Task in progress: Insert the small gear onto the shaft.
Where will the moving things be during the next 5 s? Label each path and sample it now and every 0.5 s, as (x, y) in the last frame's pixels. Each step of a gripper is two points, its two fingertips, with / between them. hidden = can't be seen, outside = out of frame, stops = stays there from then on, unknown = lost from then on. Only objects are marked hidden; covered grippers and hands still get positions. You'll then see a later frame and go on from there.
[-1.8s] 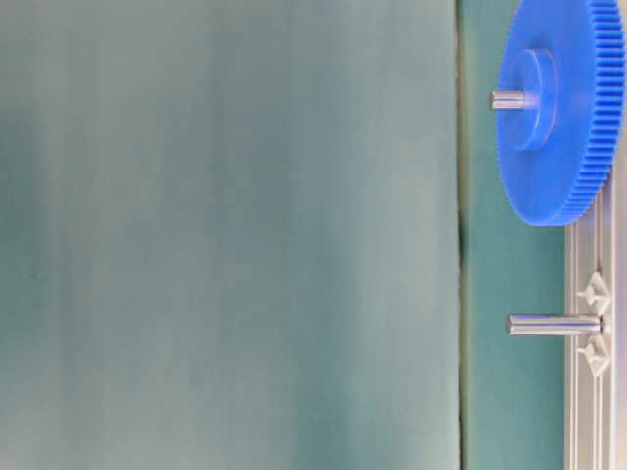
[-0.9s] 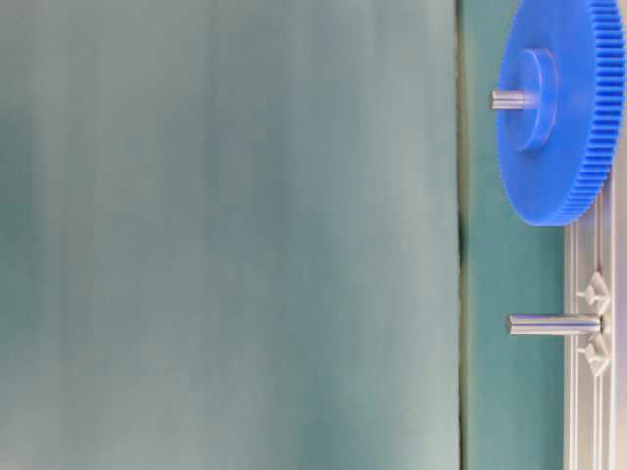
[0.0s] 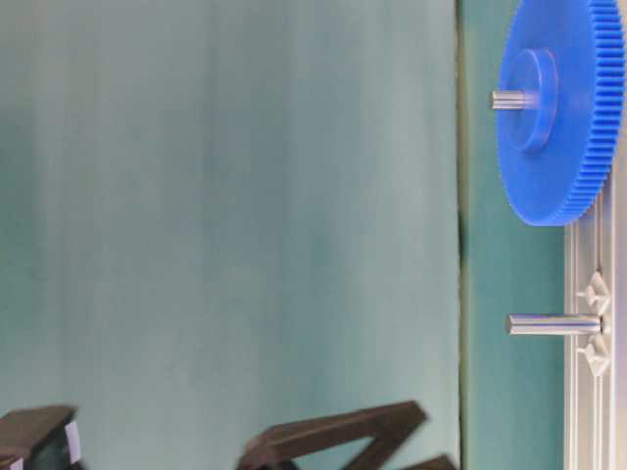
small blue gear: hidden hidden hidden hidden hidden hidden hidden hidden hidden (592, 348) (526, 340)
black robot gripper: (421, 411)/(453, 466) (537, 372)/(604, 433) outside outside outside outside outside outside outside (558, 335)/(599, 370) (495, 327)/(527, 358)

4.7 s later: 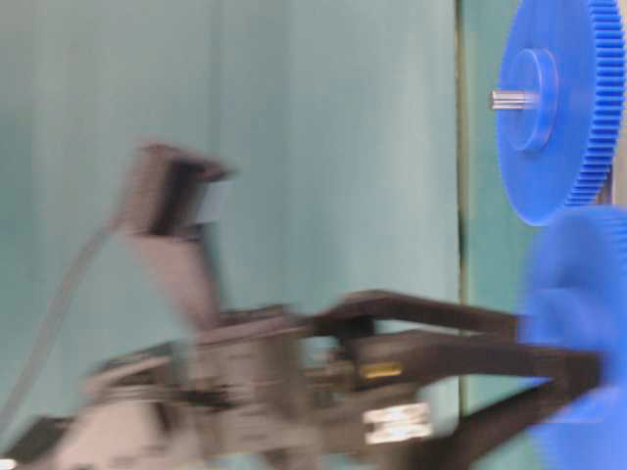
small blue gear: (592, 348) (488, 336) (385, 323) (433, 330) (499, 332) (511, 327) (534, 327) (536, 327) (566, 326) (572, 326) (577, 326)
black robot gripper: (558, 335)/(599, 370) (458, 322)/(486, 351) (358, 309)/(374, 332) (407, 317)/(424, 338) (475, 320)/(496, 341) (488, 315)/(509, 334) (510, 316)/(530, 334) (512, 316)/(533, 334) (470, 307)/(508, 330) (407, 328)/(436, 353) (345, 349)/(366, 377)

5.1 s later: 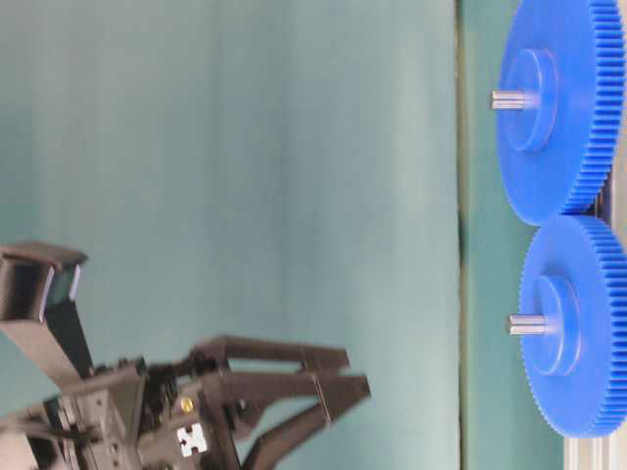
black robot gripper: (347, 358)/(368, 387) (339, 393)/(357, 418) (331, 428)/(346, 449) (325, 451)/(338, 468) outside outside outside outside outside outside outside

